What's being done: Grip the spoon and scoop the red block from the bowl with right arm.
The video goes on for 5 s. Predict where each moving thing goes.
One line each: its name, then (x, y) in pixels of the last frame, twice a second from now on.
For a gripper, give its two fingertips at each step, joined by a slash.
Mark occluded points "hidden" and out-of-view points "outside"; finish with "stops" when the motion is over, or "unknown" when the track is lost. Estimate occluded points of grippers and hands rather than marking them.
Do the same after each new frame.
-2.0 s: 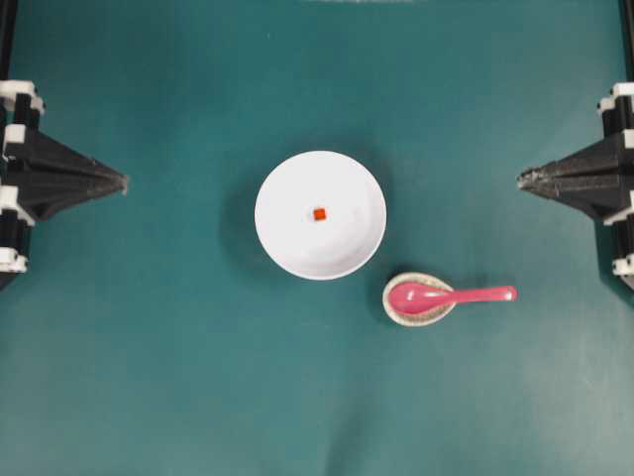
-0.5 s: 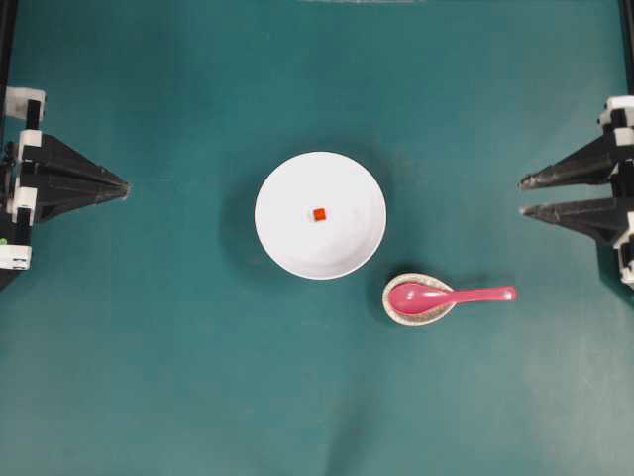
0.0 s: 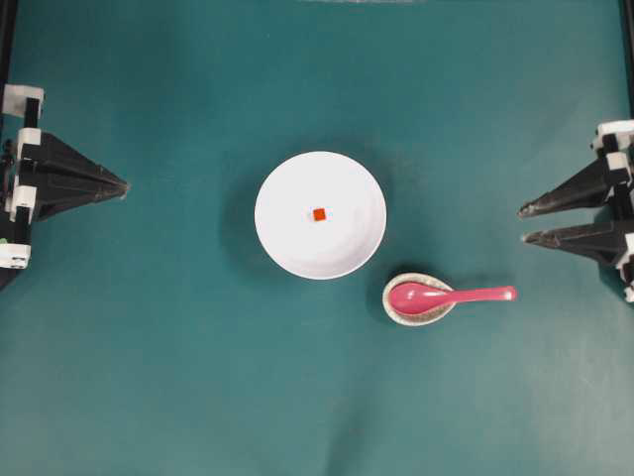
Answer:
robot's right gripper: (538, 253)/(527, 195) (537, 261)/(525, 207) (536, 275)/(523, 224) (520, 304)/(507, 256) (495, 309)/(488, 262) (486, 312)/(480, 265) (486, 312)/(480, 266) (487, 315)/(481, 269) (486, 316)/(480, 270) (485, 315)/(479, 270) (484, 311)/(479, 276)

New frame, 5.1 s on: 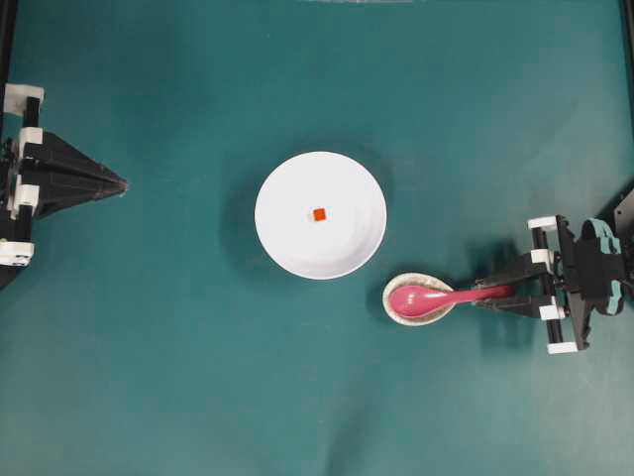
pink spoon: (447, 298) (452, 297) (454, 279) (453, 250) (452, 220) (437, 204) (412, 197) (385, 191) (373, 199) (367, 209) (354, 210)
robot's right gripper: (484, 311)/(479, 276) (490, 310)/(485, 275) (489, 299)/(484, 263) (493, 266)/(488, 226) (502, 220)/(498, 178) (484, 209)/(482, 169) (458, 201)/(457, 162) (408, 192)/(407, 154) (392, 198)/(391, 162) (383, 210)/(381, 175) (369, 211)/(367, 177)

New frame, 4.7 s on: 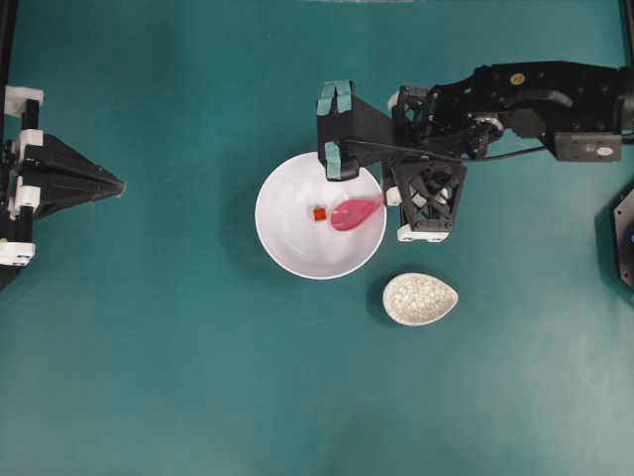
pink spoon: (364, 210) (348, 211) (332, 211) (316, 211) (309, 210) (310, 209) (315, 209) (321, 208) (332, 208) (343, 210) (351, 209)
small red block: (319, 214) (306, 215) (292, 215) (279, 215) (278, 213) (279, 211) (282, 211) (285, 211) (296, 210) (301, 210) (307, 208)
robot's right gripper: (380, 212)/(378, 177) (357, 209)/(356, 174) (346, 220)/(344, 185) (336, 216)/(334, 180) (329, 214)/(329, 178) (329, 214)/(330, 178) (338, 217)/(339, 181) (344, 217)/(345, 181) (359, 220)/(360, 183) (369, 225)/(371, 188) (380, 223)/(384, 187)

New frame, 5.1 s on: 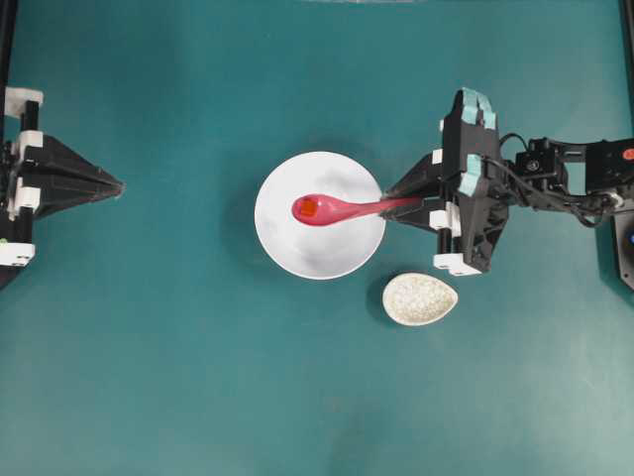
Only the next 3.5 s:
pink spoon: (353, 208) (352, 204) (350, 203) (350, 199) stops
small red block: (308, 207) (306, 202) (305, 201) (304, 197) stops
robot's right gripper: (381, 222)/(384, 185) (383, 218)/(385, 180) (379, 217)/(381, 178) (382, 213)/(385, 174) stops

